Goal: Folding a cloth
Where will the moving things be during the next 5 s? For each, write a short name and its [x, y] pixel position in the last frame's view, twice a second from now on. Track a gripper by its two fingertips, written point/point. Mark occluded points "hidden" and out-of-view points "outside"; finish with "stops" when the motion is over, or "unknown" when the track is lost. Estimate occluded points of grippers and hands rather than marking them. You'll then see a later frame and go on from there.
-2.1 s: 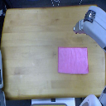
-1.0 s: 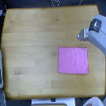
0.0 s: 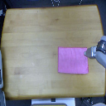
pink cloth: [73, 60] [73, 60] [73, 60] [73, 60] [73, 60] [73, 60] [73, 60] [74, 60] [74, 60] [75, 59] [74, 58]
robot gripper: [85, 53]/[93, 56] [85, 54]/[93, 57] [84, 55]/[93, 58] [83, 55]/[91, 58] [82, 55]/[90, 58] [82, 57]/[89, 60] [82, 57]/[89, 60] [83, 58]/[87, 59] [86, 58]/[87, 58] [86, 56]/[87, 56] [84, 53]/[85, 53]

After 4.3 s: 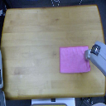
pink cloth: [75, 60] [74, 59] [73, 58] [71, 57] [68, 58] [64, 60] [64, 60] [63, 60] stops
robot gripper: [87, 57]/[87, 58] [85, 54]/[85, 54] [83, 51]/[83, 51] [78, 49]/[79, 49] [68, 50]/[69, 51] [60, 53]/[61, 53] [59, 56]/[60, 56] [57, 57]/[59, 58] [56, 56]/[60, 57] [55, 55]/[61, 56] [55, 54]/[63, 55]

